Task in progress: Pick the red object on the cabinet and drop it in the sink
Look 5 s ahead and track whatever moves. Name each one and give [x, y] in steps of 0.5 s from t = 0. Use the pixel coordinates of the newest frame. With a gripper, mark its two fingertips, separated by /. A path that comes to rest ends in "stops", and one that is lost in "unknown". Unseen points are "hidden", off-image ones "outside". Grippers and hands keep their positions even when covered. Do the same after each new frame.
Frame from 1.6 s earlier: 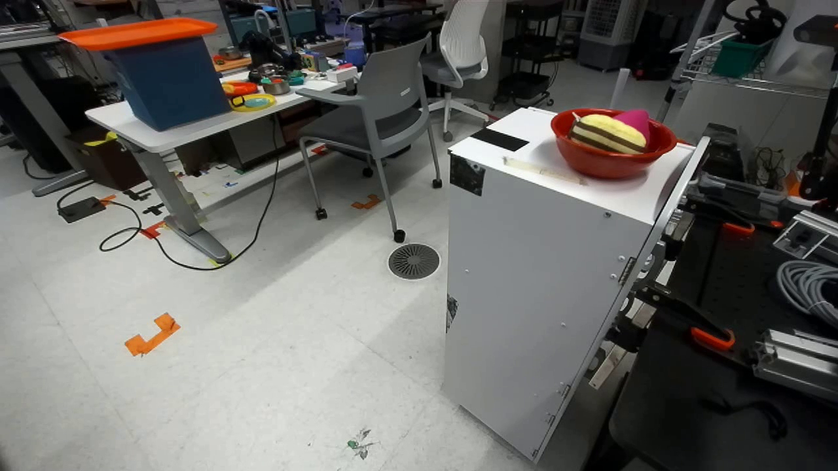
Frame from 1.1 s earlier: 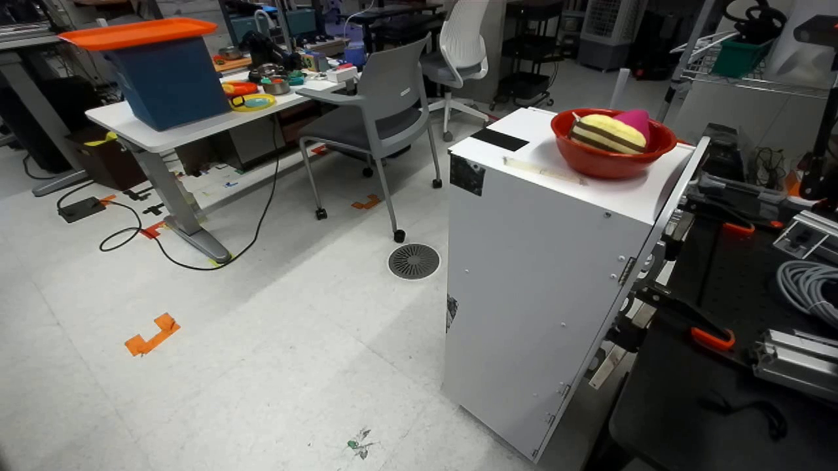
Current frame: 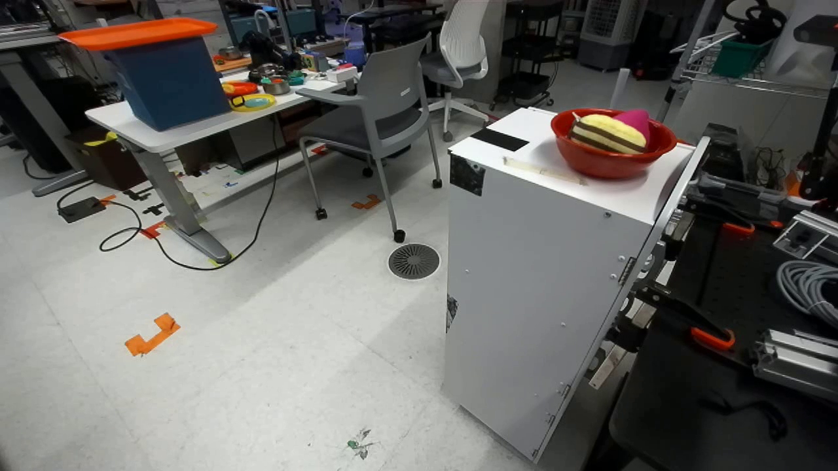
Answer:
black robot gripper: outside outside outside outside outside [795, 44]/[768, 18] [733, 41]/[715, 18] [690, 46]/[678, 23] [671, 67]/[659, 42] [666, 100]/[654, 71] [667, 102]/[655, 75]

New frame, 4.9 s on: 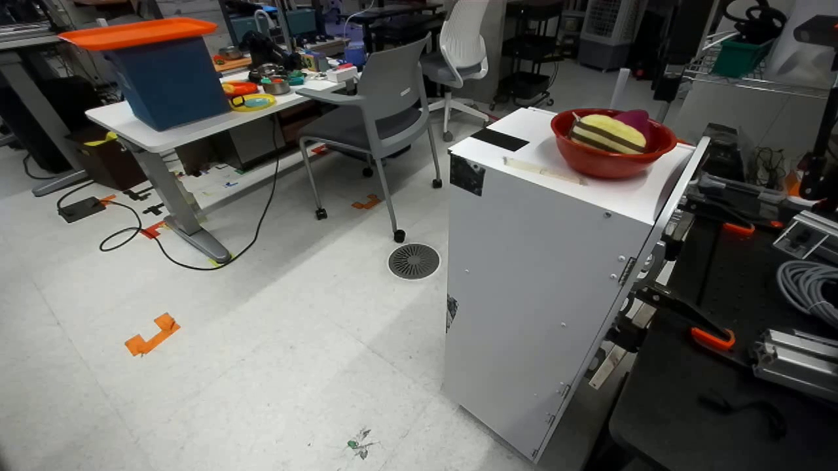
red plush radish with green leaves: [628, 130] [628, 130] [628, 130] [628, 130] [628, 130] [629, 130] [633, 134] [638, 138] [642, 142] stops
black robot gripper: [666, 102]/[655, 73] [668, 102]/[656, 80] [668, 102]/[656, 88] [668, 102]/[656, 90] [667, 106]/[655, 93] [663, 118]/[651, 104] [651, 125]/[640, 110] [640, 132]/[628, 117] [630, 138]/[618, 123] stops

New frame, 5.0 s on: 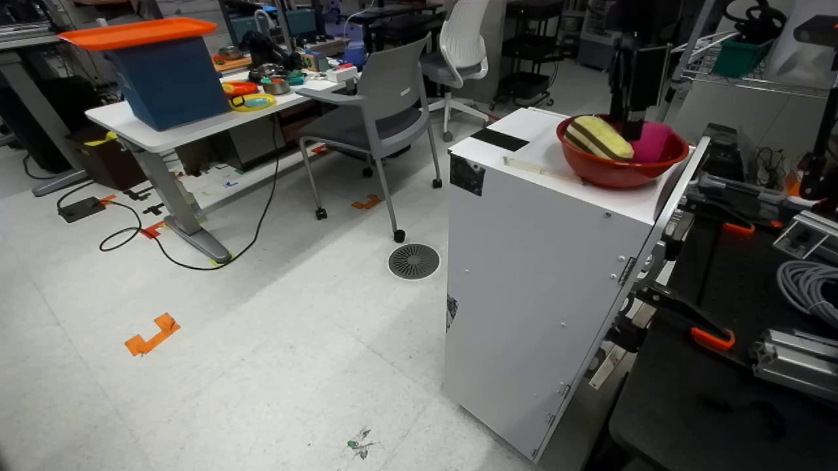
red plush radish with green leaves: [646, 144] [647, 144] [648, 143] [661, 130] [674, 118] [686, 105] [689, 94] [694, 76] [700, 63] [707, 61] [697, 59]
yellow and brown plush cake slice: [600, 139] [601, 139] [601, 137] [608, 142] [614, 147] [621, 152] stops
black robot gripper: [630, 143]/[619, 128] [630, 145]/[624, 133] [632, 139]/[628, 132] [650, 124]/[646, 117] [667, 110]/[664, 103] [684, 96]/[681, 88] [687, 84]/[684, 76] [692, 66]/[690, 59] [698, 53]/[695, 47] [704, 52]/[702, 45] [695, 51]/[693, 44]

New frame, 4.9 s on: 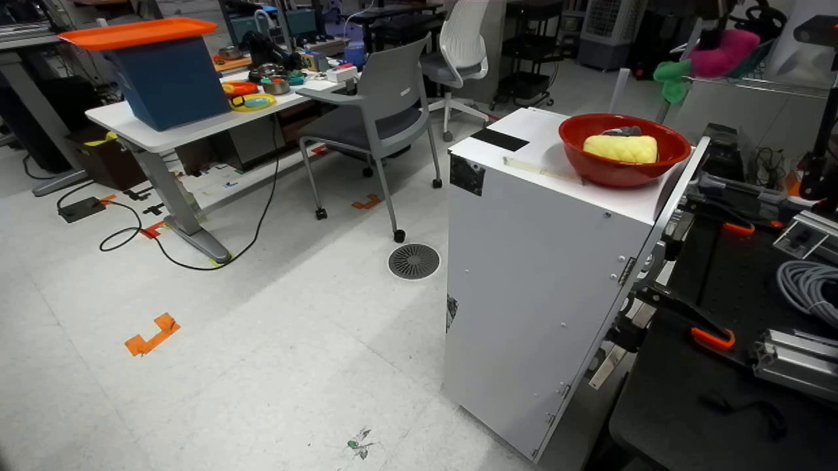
red plush radish with green leaves: [711, 59] [657, 59] [619, 59] [612, 76] [605, 110] hidden hidden hidden hidden hidden hidden
black robot gripper: [708, 51]/[706, 44] [659, 50]/[658, 43] [622, 50]/[622, 43] [615, 66]/[615, 59] [610, 79]/[611, 60] [612, 81]/[611, 60] [614, 83]/[611, 60] [614, 84]/[611, 60] [625, 78]/[621, 55] [645, 71]/[640, 49] [657, 71]/[651, 47]

